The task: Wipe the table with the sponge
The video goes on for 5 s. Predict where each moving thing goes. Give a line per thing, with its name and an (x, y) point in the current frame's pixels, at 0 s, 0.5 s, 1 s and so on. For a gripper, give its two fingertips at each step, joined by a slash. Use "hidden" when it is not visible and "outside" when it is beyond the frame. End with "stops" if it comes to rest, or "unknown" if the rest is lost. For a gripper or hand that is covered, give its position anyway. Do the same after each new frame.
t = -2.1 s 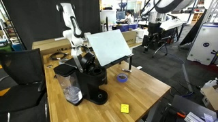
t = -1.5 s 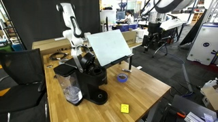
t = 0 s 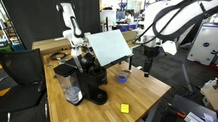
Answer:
gripper: (149, 69)/(146, 76) (148, 72)/(146, 80) (148, 72)/(146, 80) (148, 72)/(146, 80) (149, 77)/(148, 86) (140, 84)/(141, 94) (136, 92)/(138, 103) (133, 98)/(135, 110) (131, 102)/(133, 114) (130, 102)/(132, 114) (126, 101)/(127, 114)

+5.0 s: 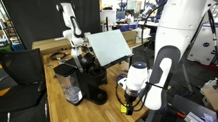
yellow smiley sponge: (125, 108) (125, 108) (125, 109) (125, 109) (127, 103) (130, 98) (134, 94) (137, 90) (134, 91) (129, 94) (125, 97)
gripper: (126, 101)/(127, 114) (124, 102)/(124, 113) (124, 103)/(124, 115) (124, 106)/(124, 113) (126, 102)/(125, 108) (131, 95)/(129, 101) (133, 94)/(131, 98) (138, 88)/(134, 92) (141, 85)/(137, 88) (137, 87)/(134, 90) (126, 95)/(123, 98)

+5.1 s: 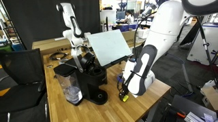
yellow smiley sponge: (124, 98) (130, 94) (135, 89) (136, 88) (134, 89) (131, 93) (128, 96) (131, 94) (140, 87) (142, 86) (139, 87)
gripper: (125, 96)/(122, 99) (126, 95)/(123, 99) (135, 88)/(132, 91) (141, 85)/(138, 87) (136, 88)/(132, 91) (125, 96)/(122, 101) (124, 98)/(121, 102) (132, 91)/(128, 95) (141, 86)/(137, 89) (144, 84)/(140, 87) (143, 82)/(137, 88)

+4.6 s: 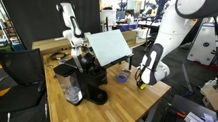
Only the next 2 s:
gripper: (144, 84)/(139, 87) (142, 82)/(136, 87) (139, 80)/(133, 85) (138, 73)/(132, 78) (140, 64)/(133, 69)

